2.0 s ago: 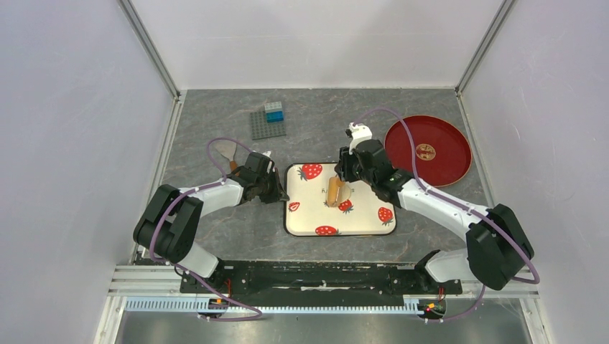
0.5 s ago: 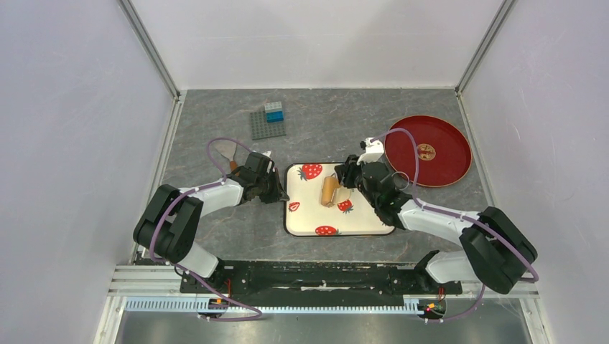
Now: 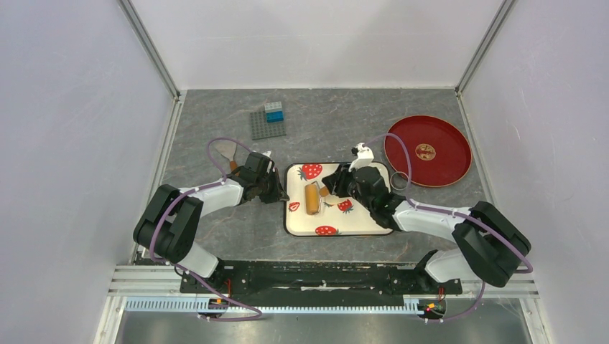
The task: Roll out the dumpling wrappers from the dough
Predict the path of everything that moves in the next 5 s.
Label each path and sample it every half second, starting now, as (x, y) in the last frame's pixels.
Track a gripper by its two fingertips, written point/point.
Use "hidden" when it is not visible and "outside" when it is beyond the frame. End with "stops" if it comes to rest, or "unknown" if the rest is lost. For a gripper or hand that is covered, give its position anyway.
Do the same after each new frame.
wooden dough roller: (319, 196) (320, 204) (324, 199) (328, 194) (332, 188) (333, 189) (333, 189) (332, 189) (333, 189) (325, 191) (320, 194)
robot's right gripper: (326, 182)/(332, 182) (319, 186)/(325, 184) (329, 172)/(336, 170) (332, 170)/(339, 168) (332, 172)/(339, 170) (334, 172)/(341, 170) (334, 173)/(341, 171) (332, 173)/(340, 171) (334, 173)/(341, 173) (332, 172)/(339, 171) (316, 179)/(323, 178)

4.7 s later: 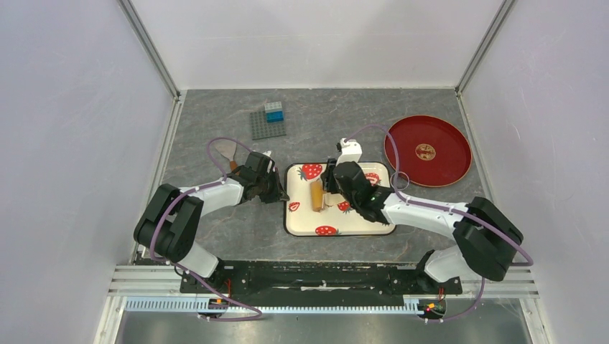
wooden dough roller: (321, 192) (318, 196) (325, 191) (330, 187) (329, 184) (325, 180) (321, 176) (336, 162) (327, 141) stops
robot's right gripper: (323, 175)/(330, 174) (316, 179)/(323, 178) (322, 172)/(329, 171) (332, 167)/(339, 165) (327, 168)/(334, 167) (325, 174)/(332, 173) (320, 156)/(327, 155) (337, 140)/(344, 139) (329, 118)/(336, 118) (330, 121)/(337, 122) (338, 125)/(361, 126)

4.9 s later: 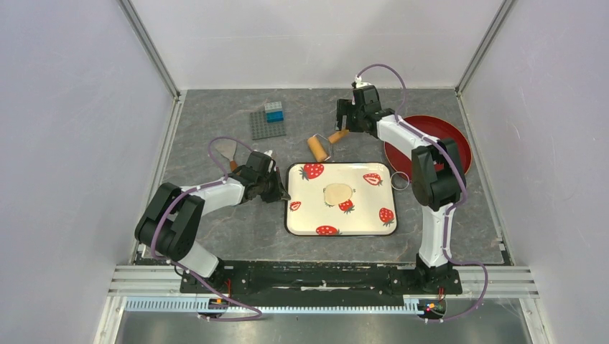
metal ring cutter: (400, 181) (400, 181) (400, 181) (400, 181) (398, 174) (396, 166) (378, 169) (353, 179) (338, 189) stops
robot's right gripper: (338, 126)/(359, 126) (350, 121)/(376, 119) (395, 165)/(416, 163) (407, 180)/(419, 180) (412, 181)/(414, 181) (410, 170)/(410, 170) (387, 169)/(388, 169) (357, 182)/(357, 182) (346, 187)/(346, 187) stops

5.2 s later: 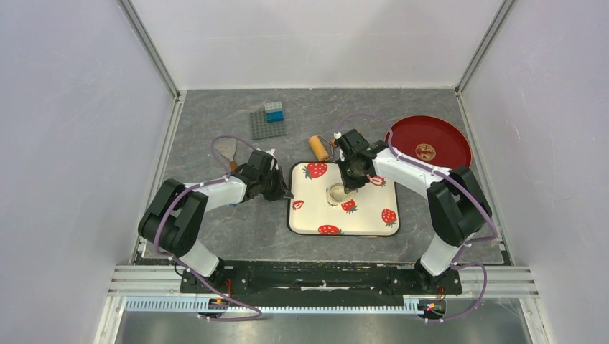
robot's left gripper: (291, 197)/(291, 197) (291, 197)/(291, 197) (286, 198)/(291, 197) (290, 185)/(297, 185) (323, 197)/(328, 197) (329, 191)/(333, 191) stops
robot's right gripper: (347, 190)/(347, 190) (347, 191)/(350, 190) (342, 188)/(360, 183) (349, 186)/(367, 183) (346, 186)/(357, 186) (347, 189)/(353, 189) (346, 190)/(346, 190) stops

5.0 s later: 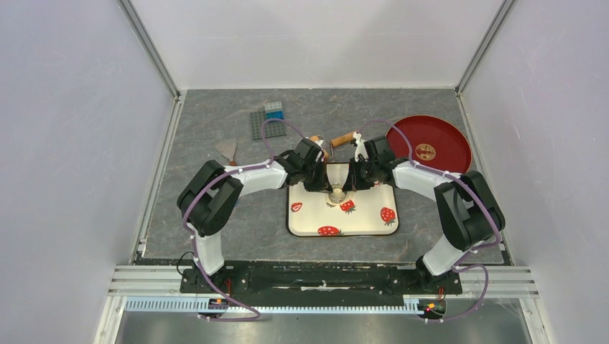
robot's left gripper: (331, 193)/(331, 193) (330, 192)/(330, 192) (331, 192)/(331, 192) (328, 191)/(330, 191) (327, 190)/(334, 189) (325, 189)/(331, 189) (329, 194)/(329, 194) (328, 194)/(330, 194) (319, 178)/(326, 176) (283, 199)/(290, 195) (286, 210)/(290, 207)
robot's right gripper: (345, 192)/(346, 192) (345, 190)/(345, 190) (345, 190)/(345, 190) (345, 190)/(347, 190) (342, 192)/(350, 191) (342, 189)/(347, 189) (344, 193)/(344, 193) (341, 194)/(348, 194) (336, 179)/(354, 177) (352, 190)/(368, 191) (353, 194)/(362, 195)

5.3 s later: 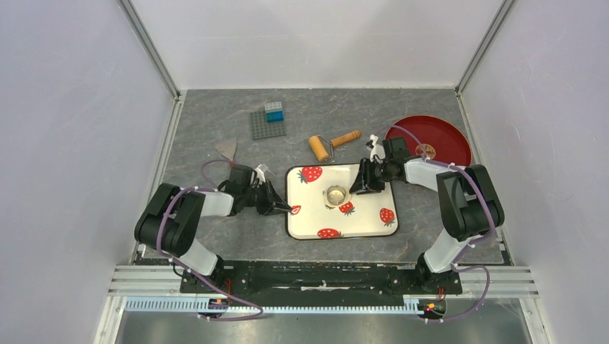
pale dough: (337, 197) (338, 197) (339, 197) (341, 196) (343, 195) (344, 190) (335, 189) (328, 192) (321, 195) stops
robot's right gripper: (351, 191)/(357, 192) (349, 191)/(350, 191) (350, 191)/(350, 191) (355, 187)/(355, 187) (359, 185)/(359, 185) (357, 175)/(357, 175) (337, 170)/(338, 169) (318, 181)/(318, 180) (322, 174)/(323, 174) (313, 185)/(327, 179) (301, 192)/(318, 183)

